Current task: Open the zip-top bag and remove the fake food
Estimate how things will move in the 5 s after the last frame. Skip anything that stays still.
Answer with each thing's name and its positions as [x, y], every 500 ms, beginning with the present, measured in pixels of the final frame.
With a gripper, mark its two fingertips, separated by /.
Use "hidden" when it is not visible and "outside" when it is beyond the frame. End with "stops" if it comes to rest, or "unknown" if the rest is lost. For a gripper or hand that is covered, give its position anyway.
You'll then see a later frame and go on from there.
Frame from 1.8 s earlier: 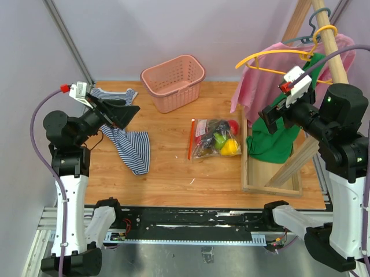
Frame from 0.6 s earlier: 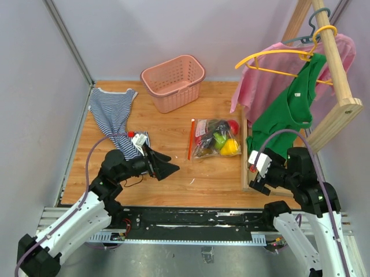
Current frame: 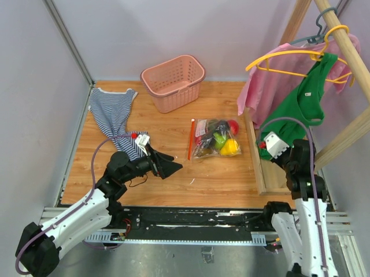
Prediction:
clear zip-top bag of fake food: [214, 138] [214, 138] [214, 138] [214, 138] [214, 138] [211, 140] [206, 142] [206, 143] [209, 143] [213, 141] [214, 140]
robot's left gripper: [174, 158]/[182, 164] [179, 160]/[187, 167] [188, 151]/[201, 157] [176, 155]/[188, 153] [189, 150]/[193, 148] [193, 146]/[193, 146] [189, 142]/[189, 142] [196, 149]/[196, 149] [205, 150]/[205, 150] [210, 138]/[210, 138] [210, 136]/[210, 135]
robot's right gripper: [290, 157]/[293, 155] [271, 162]/[281, 150] [239, 166]/[244, 148] [229, 164]/[234, 145] [227, 166]/[232, 146] [227, 167]/[232, 147] [227, 168]/[231, 147] [227, 171]/[230, 149] [218, 171]/[216, 147] [211, 161]/[214, 140] [212, 143]/[213, 141]

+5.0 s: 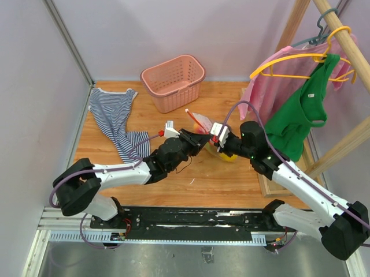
clear zip-top bag of fake food: [214, 140] [216, 141] [215, 148] [215, 149] [215, 151] [210, 148] [200, 146] [200, 149] [200, 151] [202, 152] [209, 155]
green tank top: [297, 113] [297, 113] [297, 113] [297, 113] [297, 113] [297, 113] [296, 115] [290, 126] [286, 133] stops
yellow clothes hanger: [306, 62] [306, 62] [306, 62] [306, 62] [306, 62] [306, 62] [307, 62] [317, 58] [316, 59] [312, 62] [316, 62]
robot's left gripper: [209, 136]/[210, 134] [179, 142]/[191, 143] [158, 140]/[173, 150] [171, 141]/[181, 159] [184, 136]/[188, 149] [187, 145]/[187, 145] [183, 140]/[183, 140] [189, 145]/[189, 145] [191, 146]/[191, 146] [188, 144]/[192, 150] [176, 147]/[184, 163]
robot's right gripper: [212, 143]/[212, 142] [216, 143]/[216, 142] [220, 142]/[220, 141] [220, 152]/[220, 151] [221, 154]/[221, 154] [221, 152]/[221, 151] [223, 143]/[225, 125] [211, 153]/[209, 129] [205, 152]/[204, 137] [207, 144]/[207, 144] [213, 140]/[213, 139]

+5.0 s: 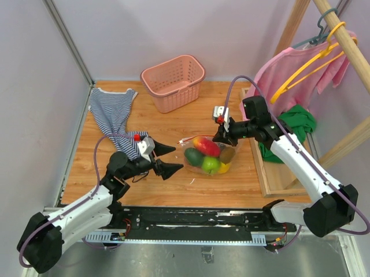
clear zip-top bag of fake food: [209, 155] [210, 155] [210, 156] [207, 159] [206, 161] [208, 162] [210, 162] stops
robot's left gripper: [176, 149]/[183, 164] [177, 150]/[183, 163] [185, 146]/[188, 151] [189, 152]/[189, 152] [192, 153]/[192, 153] [191, 152]/[192, 157] [182, 146]/[187, 162] [189, 141]/[191, 153] [195, 147]/[195, 147] stops
robot's right gripper: [213, 140]/[213, 139] [212, 141]/[212, 141] [211, 142]/[211, 142] [211, 148]/[211, 137] [202, 155]/[201, 146] [202, 149]/[202, 149] [205, 147]/[205, 147] [205, 148]/[205, 148] [205, 149]/[205, 148] [201, 149]/[200, 138] [195, 150]/[194, 140]

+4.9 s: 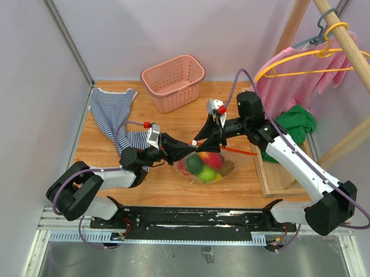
clear zip-top bag of fake food: [211, 163] [211, 163] [211, 163] [209, 163] [207, 164] [206, 165] [203, 164] [200, 161] [200, 156] [205, 149] [209, 146]
robot's left gripper: [196, 148]/[196, 148] [196, 148]/[196, 148] [196, 147]/[196, 147] [194, 147]/[194, 147] [191, 149]/[191, 149] [188, 149]/[188, 149] [185, 148]/[185, 148] [183, 141]/[183, 141] [185, 137]/[185, 137] [188, 128]/[188, 128] [191, 124]/[191, 124]
robot's right gripper: [195, 150]/[194, 140] [193, 149]/[192, 143] [193, 147]/[192, 143] [194, 146]/[194, 145] [195, 149]/[195, 148] [198, 149]/[197, 148] [202, 149]/[202, 148] [207, 149]/[207, 148] [216, 145]/[216, 144] [229, 140]/[229, 138] [239, 139]/[239, 138]

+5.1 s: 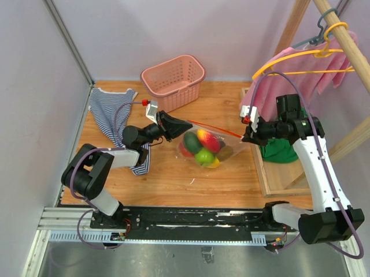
clear zip-top bag of fake food: [210, 145] [211, 147] [211, 150] [209, 154] [208, 157] [208, 158] [208, 158] [208, 157] [211, 155] [217, 151] [223, 150]
robot's left gripper: [192, 124]/[192, 124] [191, 127]/[191, 127] [190, 131]/[190, 131] [189, 141]/[189, 141] [189, 146]/[189, 146] [189, 146]/[189, 146] [187, 146]/[187, 146] [178, 143]/[180, 147] [168, 149]/[171, 149] [178, 157]/[180, 156] [188, 152]/[189, 151]
robot's right gripper: [243, 139]/[243, 138] [250, 143]/[250, 142] [248, 152]/[250, 143] [231, 149]/[232, 127] [211, 146]/[212, 129] [210, 144]/[211, 135] [210, 143]/[211, 142] [212, 142]/[212, 141] [215, 136]/[215, 136] [222, 129]/[223, 129] [227, 128]/[227, 128]

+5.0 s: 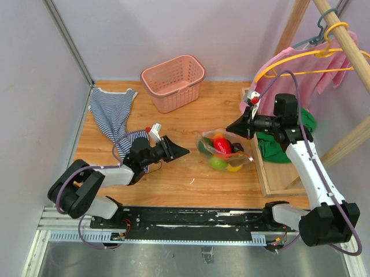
clear zip-top bag of fake food: [223, 150] [219, 153] [218, 156] [217, 157] [216, 157] [217, 159] [218, 162] [219, 163] stops
robot's left gripper: [187, 152]/[189, 151] [187, 155]/[188, 155] [197, 146]/[200, 146] [206, 150]/[208, 150] [205, 154]/[208, 154] [203, 156]/[212, 155] [204, 157]/[213, 157] [205, 158]/[214, 158] [203, 160]/[214, 161] [202, 162]/[212, 162] [199, 163]/[209, 163]
robot's right gripper: [226, 129]/[226, 128] [213, 140]/[213, 140] [207, 147]/[207, 146] [208, 147]/[208, 147] [209, 146]/[209, 145] [209, 149]/[209, 148] [211, 153]/[211, 145] [219, 147]/[219, 145] [217, 152]/[217, 152] [213, 153]/[213, 153] [215, 154]/[216, 146]

